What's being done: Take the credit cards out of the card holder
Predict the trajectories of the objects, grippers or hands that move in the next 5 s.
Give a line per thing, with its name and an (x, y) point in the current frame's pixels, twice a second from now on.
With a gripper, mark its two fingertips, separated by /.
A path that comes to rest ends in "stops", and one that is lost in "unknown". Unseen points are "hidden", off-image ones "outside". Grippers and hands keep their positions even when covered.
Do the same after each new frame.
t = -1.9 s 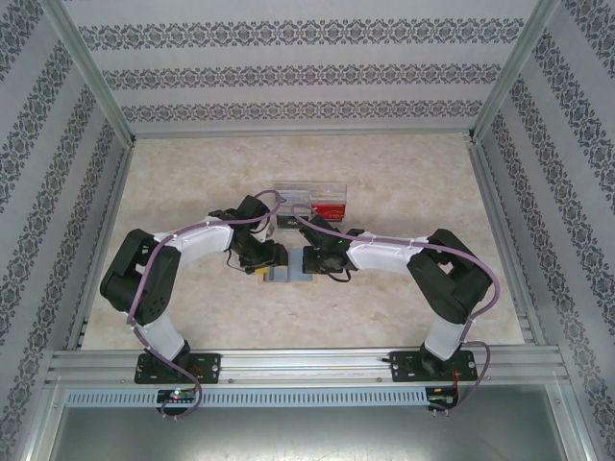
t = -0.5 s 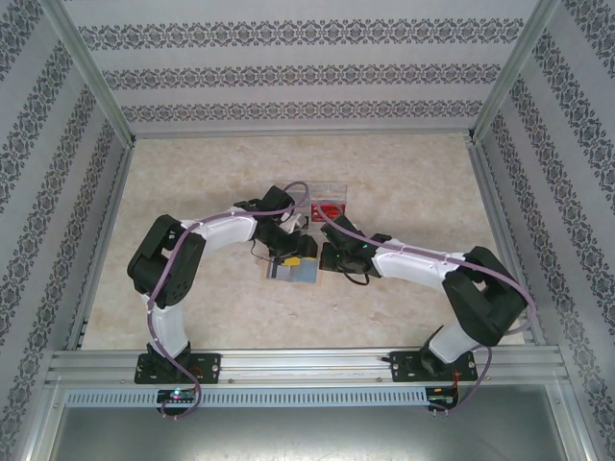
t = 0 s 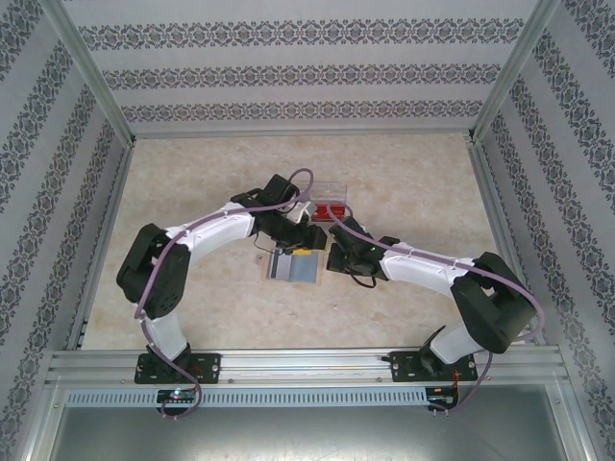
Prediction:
white card with black stripe: (281, 265) (281, 265) (281, 265) (281, 265) (282, 265) (284, 265) (285, 266) (290, 265) (295, 264) (301, 240) (307, 210)
robot's left gripper: (317, 253)/(330, 250) (282, 250)/(293, 247) (276, 264)/(277, 263) (275, 268)/(276, 267) (275, 268)/(277, 267) (278, 270)/(280, 269) (278, 270)/(279, 269) (278, 269)/(279, 269) (278, 269)/(279, 269) (278, 269)/(279, 269) (258, 248)/(282, 243)
robot's right gripper: (335, 259)/(336, 259) (323, 258)/(323, 258) (293, 258)/(295, 259) (289, 259)/(293, 260) (290, 263)/(294, 264) (291, 263)/(294, 264) (295, 264)/(296, 264) (294, 261)/(300, 264) (299, 262)/(300, 262) (318, 255)/(319, 255) (313, 207)/(314, 207)

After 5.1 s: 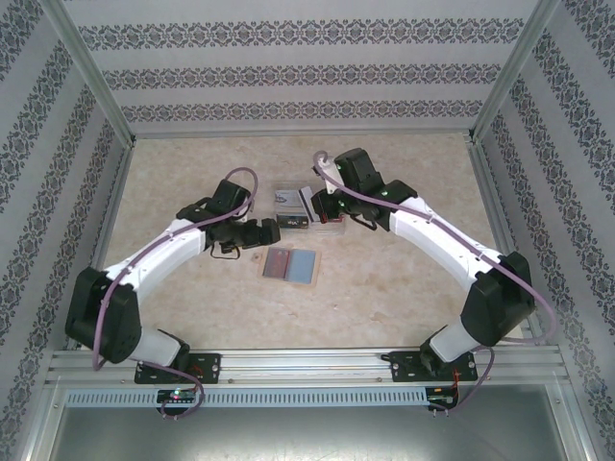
white card with black stripe: (308, 204) hidden hidden hidden hidden hidden (292, 196) stops
robot's left gripper: (251, 244)/(280, 237) (226, 240)/(258, 231) (213, 245)/(246, 234) (211, 247)/(243, 236) (210, 249)/(243, 238) (210, 250)/(242, 238) (211, 250)/(243, 238) (211, 251)/(243, 239) (211, 252)/(243, 240) (211, 252)/(243, 240) (219, 254)/(250, 242)
robot's right gripper: (314, 201)/(314, 201) (298, 185)/(298, 184) (292, 191)/(292, 191) (293, 195)/(293, 194) (295, 197)/(295, 196) (292, 195)/(293, 186) (293, 188)/(296, 177) (292, 194)/(296, 180) (296, 196)/(300, 184) (297, 186)/(303, 173) (304, 194)/(313, 182)

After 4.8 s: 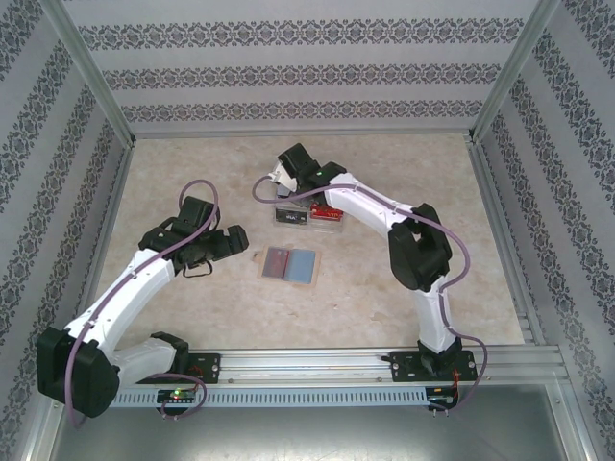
robot's left gripper: (216, 253)/(247, 241) (238, 252)/(262, 242) (265, 260)/(280, 255) (268, 265)/(282, 261) (266, 267)/(280, 264) (269, 268)/(283, 264) (274, 268)/(291, 263) (285, 264)/(301, 260) (296, 262)/(310, 258) (275, 252)/(281, 250) (269, 260)/(270, 260)
robot's right gripper: (301, 192)/(308, 179) (312, 205)/(321, 199) (318, 260)/(321, 260) (313, 263)/(314, 263) (311, 260)/(313, 260) (310, 260)/(312, 261) (309, 260)/(312, 261) (309, 260)/(312, 260) (313, 252)/(318, 253) (304, 251)/(308, 252) (281, 254)/(285, 256)

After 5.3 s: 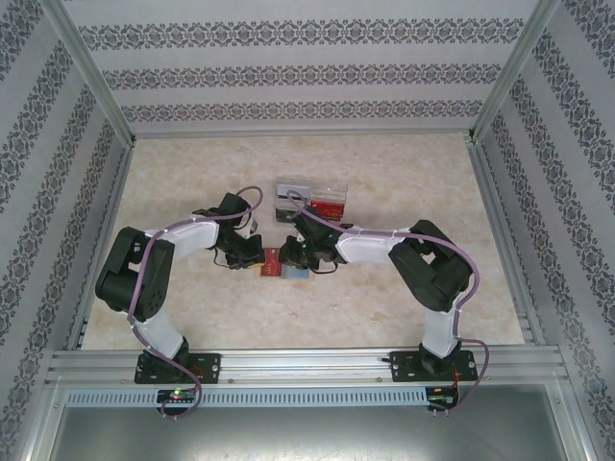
red credit card: (272, 262) (272, 262) (272, 262) (274, 262) (276, 262) (280, 262) (289, 257) (304, 246) (314, 213) (318, 206) hidden
robot's left gripper: (268, 263)/(269, 262) (268, 264)/(269, 263) (269, 264)/(270, 264) (270, 265)/(270, 265) (270, 265)/(270, 265) (270, 265)/(270, 265) (270, 265)/(270, 264) (269, 265)/(269, 264) (255, 238)/(277, 231) (231, 219)/(262, 213) (225, 219)/(257, 213)
robot's right gripper: (280, 259)/(284, 260) (280, 260)/(284, 261) (279, 261)/(282, 262) (286, 262)/(286, 262) (287, 260)/(290, 261) (284, 260)/(285, 260) (298, 258)/(298, 259) (311, 247)/(311, 247) (319, 203)/(320, 203) (323, 200)/(323, 199) (324, 208)/(325, 208)

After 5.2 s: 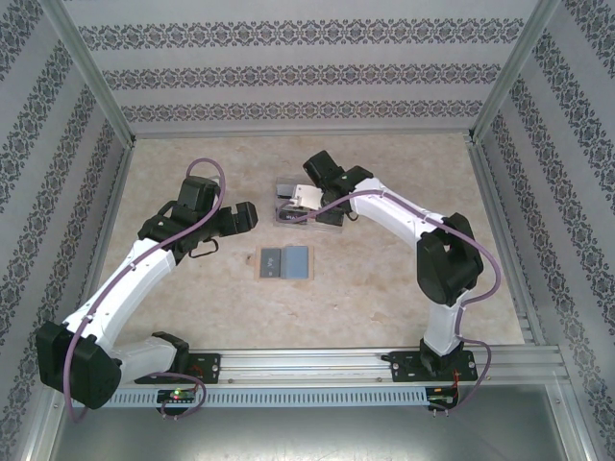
robot's left gripper: (225, 221)/(257, 215) (225, 221)/(257, 215) (225, 222)/(257, 216) (233, 230)/(263, 224) (253, 247)/(268, 243) (263, 256)/(273, 252) (263, 262)/(274, 259) (247, 226)/(259, 223) (257, 249)/(268, 245) (263, 258)/(272, 254) (265, 263)/(275, 260)
robot's right gripper: (327, 207)/(327, 206) (327, 206)/(327, 205) (328, 199)/(330, 192) (331, 184)/(332, 183) (318, 226)/(319, 226) (303, 245)/(304, 245) (305, 261)/(306, 261) (324, 218)/(327, 218) (305, 245)/(307, 245) (307, 263)/(309, 263) (310, 264)/(314, 264)

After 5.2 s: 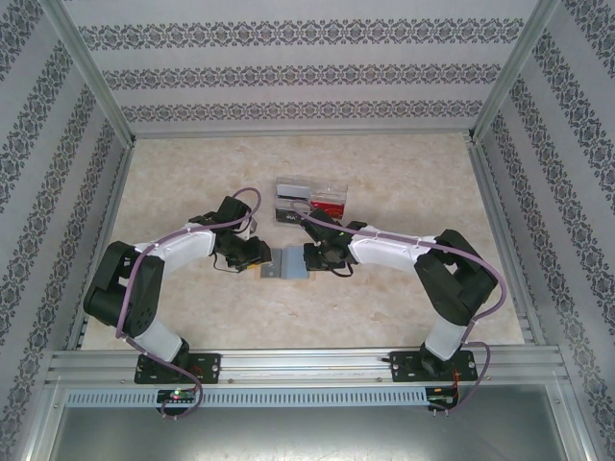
robot's left gripper: (265, 264)/(275, 260) (266, 268)/(276, 264) (278, 262)/(287, 259) (297, 260)/(306, 257) (292, 254)/(301, 252) (267, 262)/(269, 261) (267, 267)/(270, 266) (270, 268)/(272, 266) stops
robot's right gripper: (310, 261)/(314, 261) (308, 265)/(312, 265) (308, 265)/(312, 265) (318, 257)/(323, 257) (319, 250)/(324, 250) (290, 250)/(296, 251) (283, 257)/(287, 258) (283, 258)/(287, 258) (283, 262)/(287, 263) (284, 264)/(287, 265) (290, 264)/(291, 264)

